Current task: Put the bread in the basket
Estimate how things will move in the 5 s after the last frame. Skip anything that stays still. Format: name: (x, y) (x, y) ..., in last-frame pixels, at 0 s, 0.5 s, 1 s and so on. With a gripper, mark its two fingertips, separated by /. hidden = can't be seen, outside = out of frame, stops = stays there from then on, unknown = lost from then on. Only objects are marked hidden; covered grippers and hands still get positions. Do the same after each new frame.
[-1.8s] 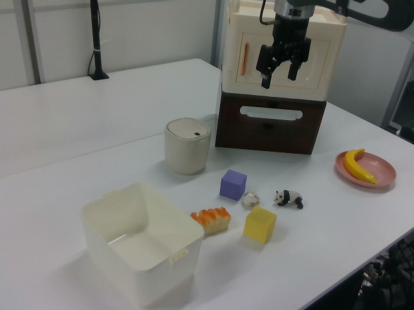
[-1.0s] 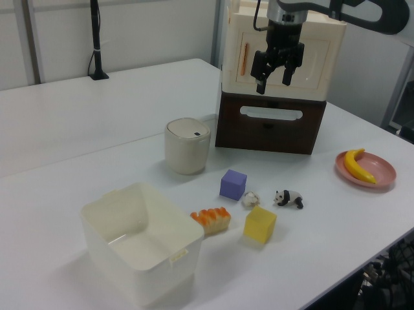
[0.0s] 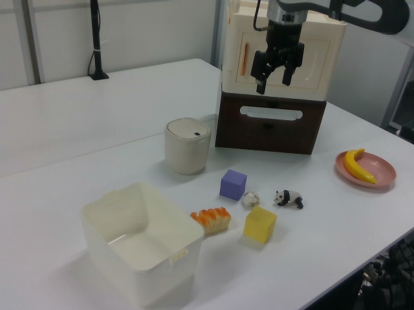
gripper: (261, 92)/(286, 84) (261, 92)/(286, 84) (260, 92)/(286, 84) (260, 92)/(285, 83) (252, 101)/(277, 91) (237, 120)/(259, 108) (230, 143)/(242, 125) (244, 153)/(235, 134) (242, 160)/(229, 142) (239, 172)/(221, 154) (233, 192)/(213, 174)

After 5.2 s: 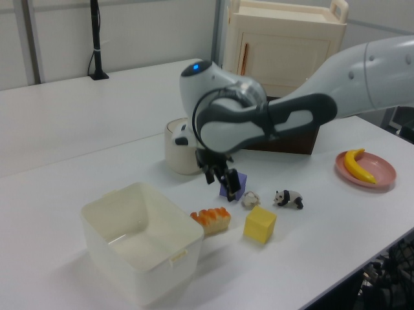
orange-topped bread: (210, 222) (210, 222) (210, 222) (210, 222) (210, 222) (208, 219) (209, 208) (215, 167) (182, 175) (165, 196) (155, 205)
gripper: (232, 200)/(211, 182) (232, 209)/(209, 193) (232, 214)/(208, 199) (225, 222)/(205, 204) (221, 227)/(204, 210) (217, 226)/(208, 216) (218, 212)/(208, 203) (223, 172)/(215, 164) (189, 184)/(184, 174) (171, 207)/(170, 194) (160, 219)/(163, 203)

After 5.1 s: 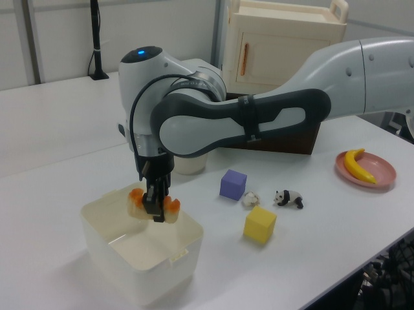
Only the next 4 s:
orange-topped bread: (154, 206) (136, 266) stops
gripper: (158, 221)/(162, 204) (155, 226)/(166, 198) (160, 212)/(172, 186) (186, 167)/(201, 146) (215, 138)/(235, 121) (235, 124)/(258, 110) (241, 112)/(269, 100) (260, 91)/(291, 81) (262, 93)/(292, 82)

